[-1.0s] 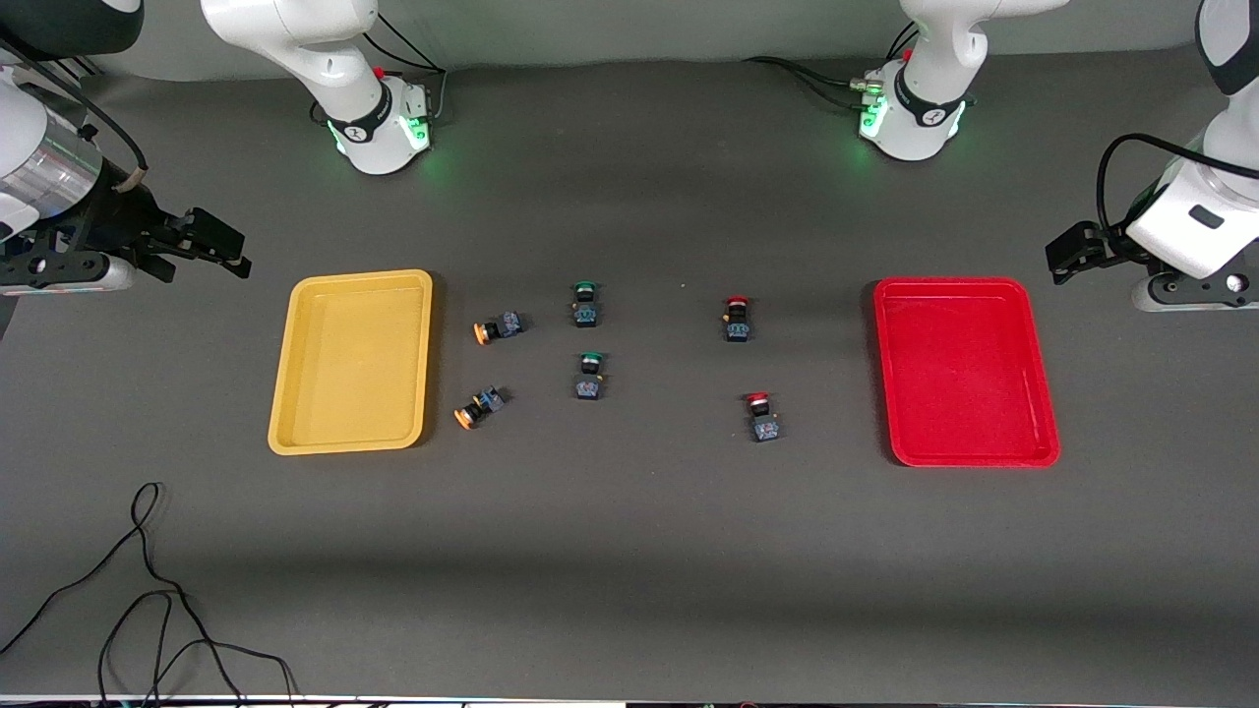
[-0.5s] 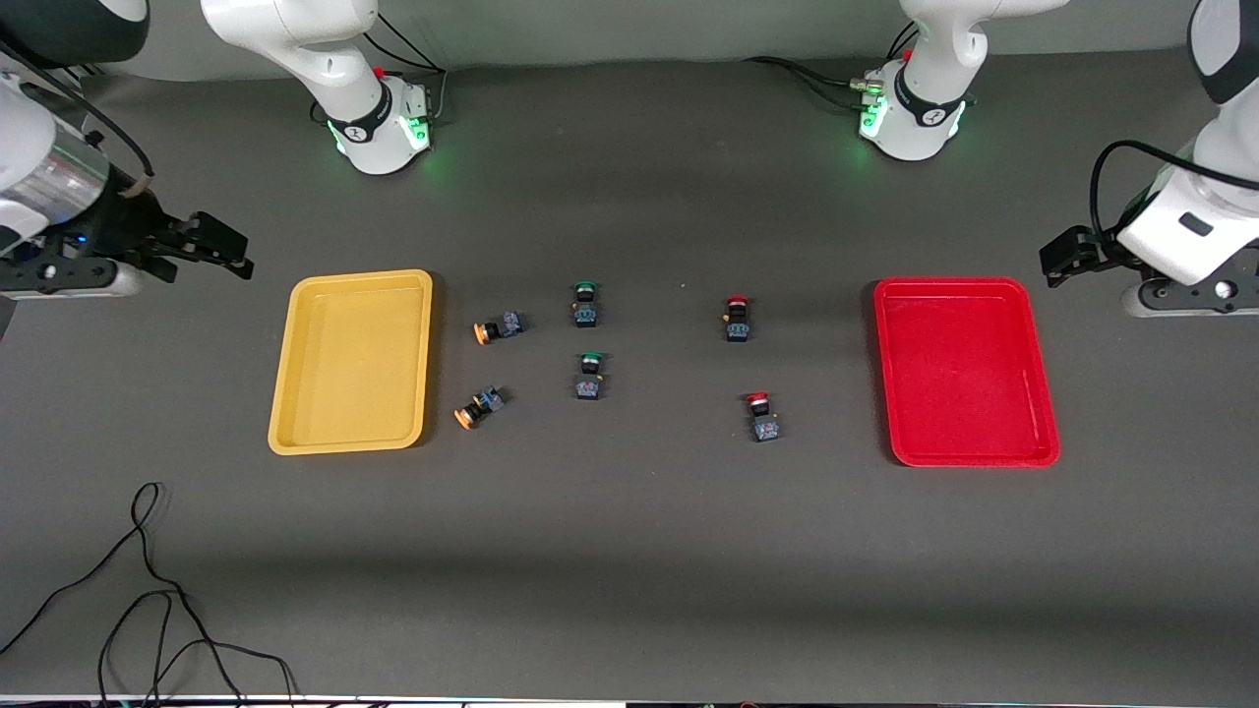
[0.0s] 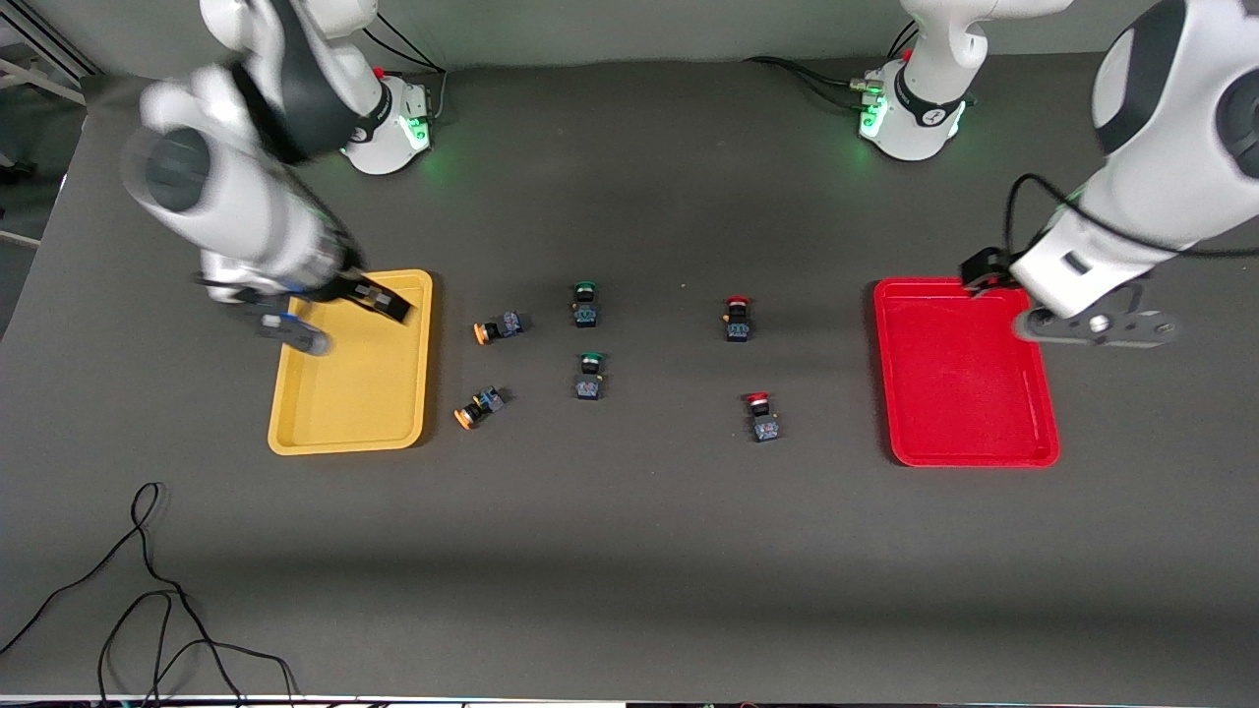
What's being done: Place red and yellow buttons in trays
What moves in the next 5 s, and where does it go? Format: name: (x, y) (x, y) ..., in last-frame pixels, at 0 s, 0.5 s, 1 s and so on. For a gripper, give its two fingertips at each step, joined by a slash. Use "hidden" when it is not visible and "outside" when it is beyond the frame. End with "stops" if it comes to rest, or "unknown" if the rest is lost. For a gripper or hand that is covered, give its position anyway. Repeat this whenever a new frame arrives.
yellow push button: (498, 328) (497, 328) (482, 329) (467, 330) (447, 330) (412, 329) (377, 328) hidden hidden hidden hidden
red push button: (736, 319) (736, 319) hidden hidden hidden hidden (954, 326) (942, 328) hidden hidden hidden
robot's left gripper: (977, 292)/(1056, 294) (848, 362)/(911, 362) (716, 346)/(766, 347) (722, 334)/(764, 335) (731, 330)/(753, 330) (898, 339)/(923, 340) (943, 339)/(964, 343) (936, 339)/(989, 345) (797, 401)/(854, 399) (737, 437)/(785, 432) (748, 432)/(770, 430)
robot's right gripper: (349, 291)/(402, 317) (453, 306)/(486, 342) (479, 311)/(505, 346) (495, 325)/(507, 342) (410, 321)/(425, 338) (362, 315)/(377, 330) (350, 323)/(379, 354) (444, 357)/(475, 395) (459, 381)/(489, 419) (471, 394)/(491, 421) (462, 401)/(472, 414)

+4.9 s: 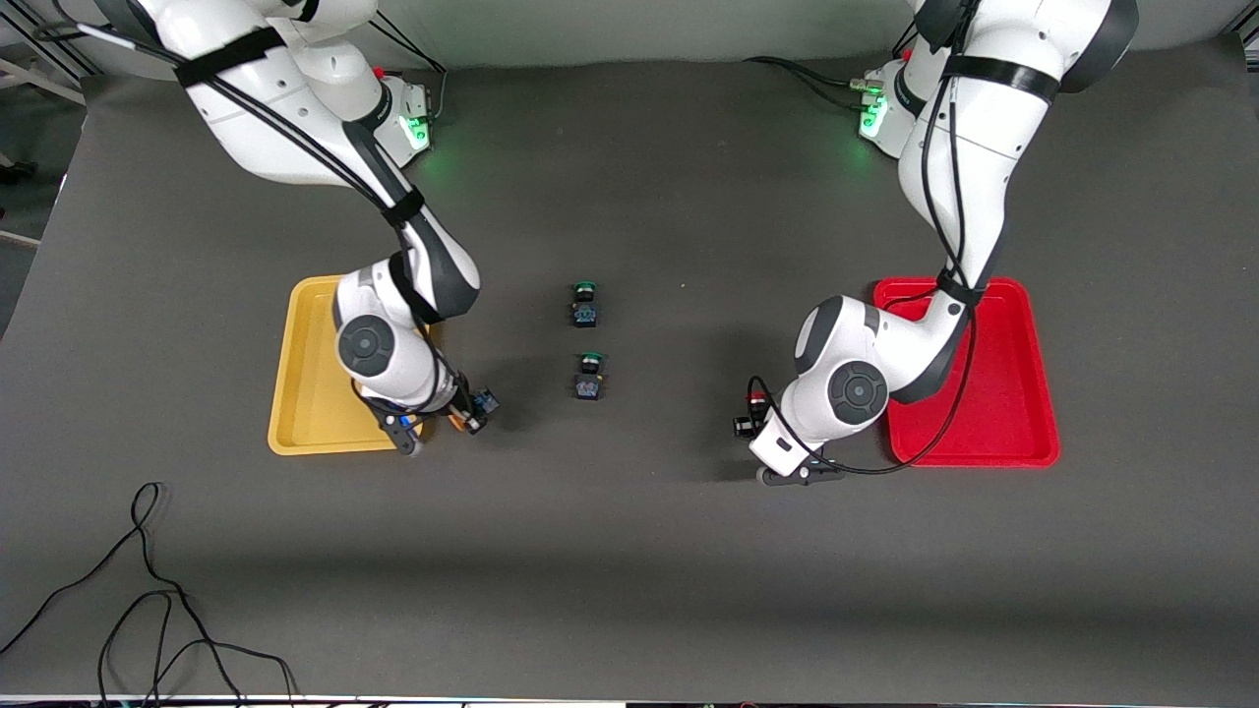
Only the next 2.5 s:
yellow push button: (472, 409) (384, 382) stops
red push button: (759, 415) (853, 374) (916, 390) (976, 405) stops
robot's left gripper: (743, 433)/(770, 431) (845, 397)/(870, 394) (984, 406)/(1009, 408) (961, 412)/(998, 416) (1000, 347)/(1068, 348) (1028, 279)/(1107, 275)
robot's right gripper: (471, 403)/(481, 416) (374, 376)/(385, 390) (370, 379)/(382, 393) (334, 379)/(367, 414) (208, 329)/(262, 345) (152, 291)/(219, 296)

